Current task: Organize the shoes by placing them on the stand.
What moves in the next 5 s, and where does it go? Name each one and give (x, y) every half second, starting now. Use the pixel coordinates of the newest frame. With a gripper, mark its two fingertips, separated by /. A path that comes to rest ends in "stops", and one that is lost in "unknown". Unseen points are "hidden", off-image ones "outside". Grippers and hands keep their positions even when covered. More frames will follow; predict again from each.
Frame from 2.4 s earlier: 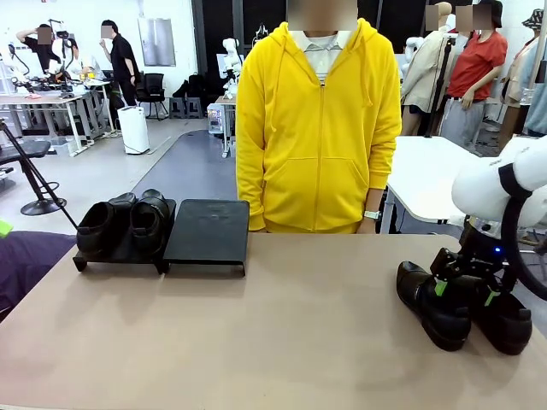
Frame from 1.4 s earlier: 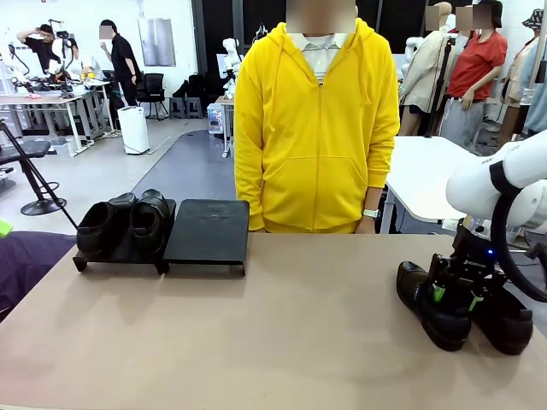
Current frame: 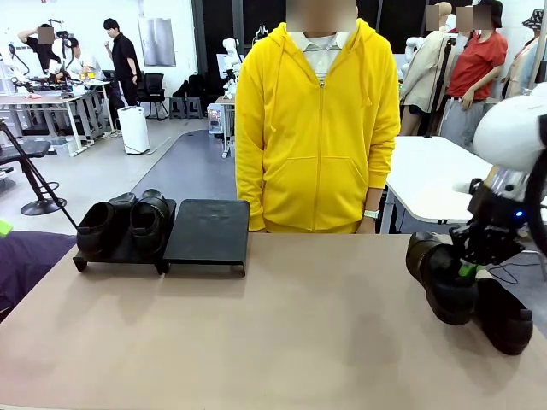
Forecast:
black leather shoe: (442, 278) (453, 282) (420, 280) (311, 274) (264, 292) (251, 311) (252, 318) stops
robot's right gripper: (465, 278)/(464, 278) (484, 286)/(482, 286) (457, 283)/(455, 283) (317, 274)/(316, 274) (272, 290)/(270, 290) (266, 313)/(264, 313) (268, 315)/(260, 314) (283, 300)/(254, 294) (414, 296)/(375, 284) (493, 286)/(458, 261) (492, 290)/(456, 266)

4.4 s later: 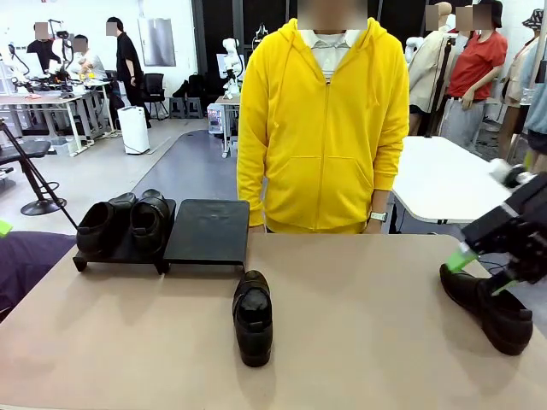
robot's left gripper: (6, 233)/outside (6, 233)/outside (6, 233)/outside (65, 231)/(38, 259) (237, 253)/(198, 272) (296, 284)/(254, 292) (303, 287)/(262, 294) (300, 294)/(261, 301) (293, 304)/(257, 310) (281, 312)/(265, 315) (271, 316)/(270, 316)
robot's right gripper: (482, 294)/(447, 272) (493, 289)/(457, 264) stops

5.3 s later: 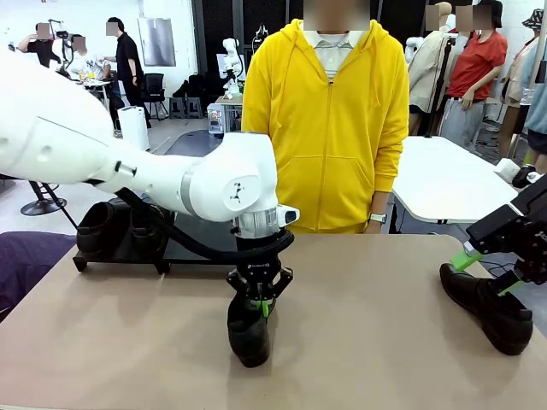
black leather shoe: (251, 321) (215, 261) (169, 240) (181, 245) (175, 227) (181, 222) (189, 221) stops
robot's left gripper: (266, 313)/(264, 313) (229, 269)/(228, 269) (180, 237)/(178, 237) (193, 244)/(191, 244) (179, 221)/(177, 221) (188, 213)/(187, 213) (195, 216)/(193, 216) (203, 211)/(187, 208) (214, 214)/(182, 212) (161, 190)/(139, 207) (62, 238)/(34, 269)

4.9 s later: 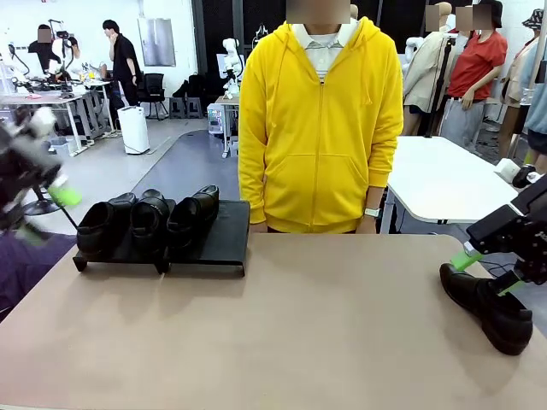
robot's left gripper: (76, 209)/(50, 240) (56, 273)/(24, 302) (57, 259)/(26, 289) stops
robot's right gripper: (492, 290)/(456, 266) (492, 290)/(456, 266) (492, 290)/(456, 266) (493, 294)/(455, 271) (484, 276)/(446, 280) (519, 292)/(476, 297) (513, 299)/(470, 300) (508, 305)/(466, 305) (493, 308)/(455, 305) (479, 307)/(458, 305) (472, 303)/(471, 303)

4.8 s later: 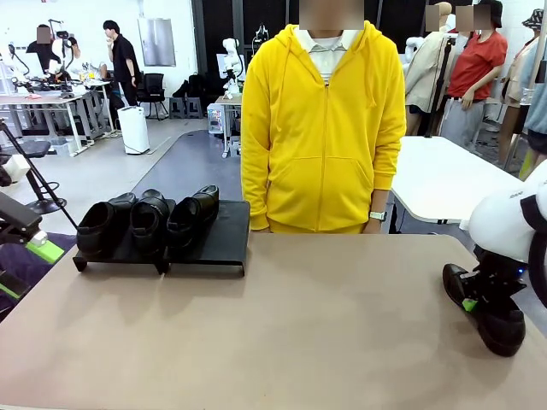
black leather shoe: (486, 310) (488, 285) (462, 273) (389, 277) (314, 287) (284, 310) (280, 316) (280, 317) (280, 321) (277, 325) (275, 329)
robot's right gripper: (474, 307)/(466, 306) (477, 289)/(476, 289) (459, 253)/(457, 252) (384, 264)/(383, 263) (303, 267)/(301, 266) (270, 302)/(269, 301) (268, 306)/(267, 306) (268, 309)/(267, 309) (268, 320)/(263, 319) (274, 317)/(248, 310) (359, 289)/(318, 267)

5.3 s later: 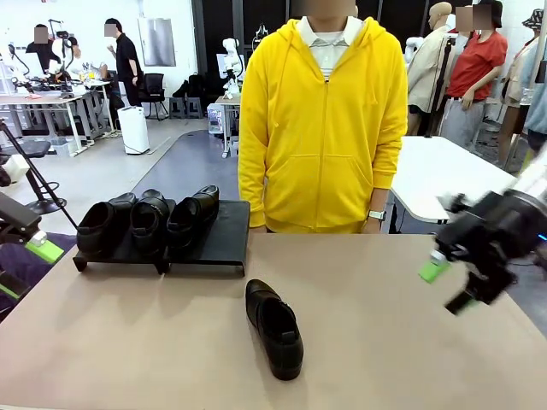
robot's left gripper: (56, 259)/(26, 289) (56, 259)/(26, 289) (56, 259)/(26, 289) (60, 259)/(28, 289) (234, 292)/(185, 313) (273, 298)/(226, 310) (277, 302)/(229, 311) (276, 316)/(232, 323) (281, 316)/(239, 323) (276, 319)/(241, 326) (264, 324)/(249, 327)
robot's right gripper: (445, 310)/(418, 277) (479, 316)/(453, 284) (478, 324)/(452, 291) stops

